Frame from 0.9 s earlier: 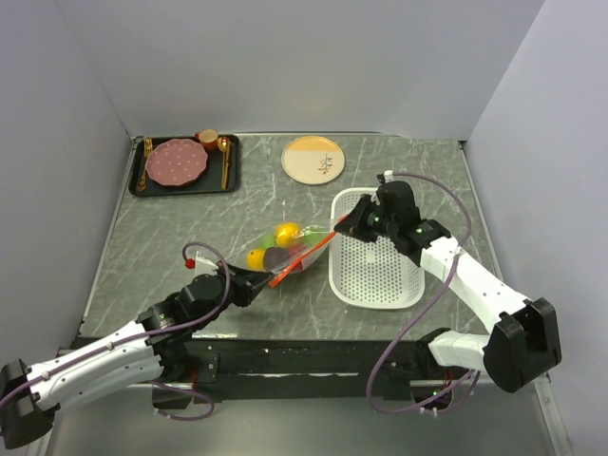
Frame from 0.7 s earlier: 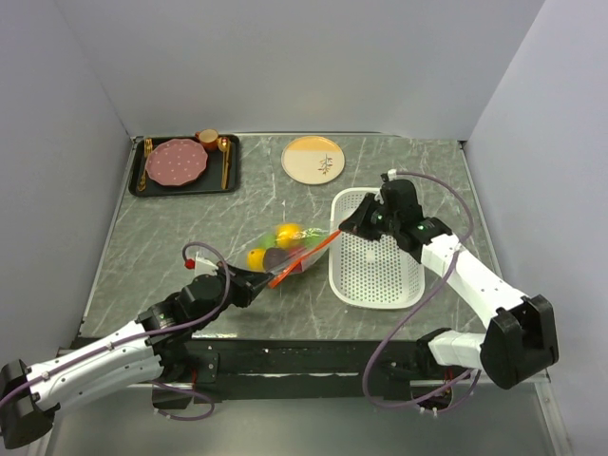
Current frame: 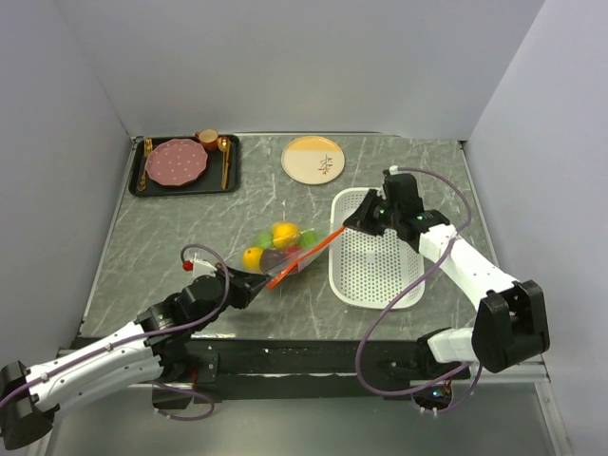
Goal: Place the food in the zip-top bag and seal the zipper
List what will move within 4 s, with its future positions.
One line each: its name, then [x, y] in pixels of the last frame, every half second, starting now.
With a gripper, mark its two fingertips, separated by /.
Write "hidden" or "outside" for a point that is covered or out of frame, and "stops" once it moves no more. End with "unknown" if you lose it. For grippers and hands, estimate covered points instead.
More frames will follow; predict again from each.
clear zip-top bag of fruit with orange zipper: [288, 251] [288, 252] [288, 256] [287, 257] [287, 258] [287, 259] stops
white perforated plastic basket: [376, 248] [376, 248] [376, 248] [379, 247] [388, 239] [395, 227] [396, 222] stops
robot's left gripper: [268, 275]/[268, 275] [269, 278]/[270, 275] [252, 268]/[260, 254] [221, 251]/[235, 234] [239, 261]/[262, 245] [247, 259]/[272, 246] [232, 232]/[263, 220] [203, 204]/[236, 194] [173, 213]/[204, 198]
robot's right gripper: [347, 223]/[348, 223] [345, 217]/[356, 222] [369, 208]/[386, 218] [383, 227]/[400, 238] [392, 197]/[412, 206] [379, 180]/[399, 184] [390, 193]/[413, 198] [403, 220]/[429, 228] [414, 219]/[439, 229]

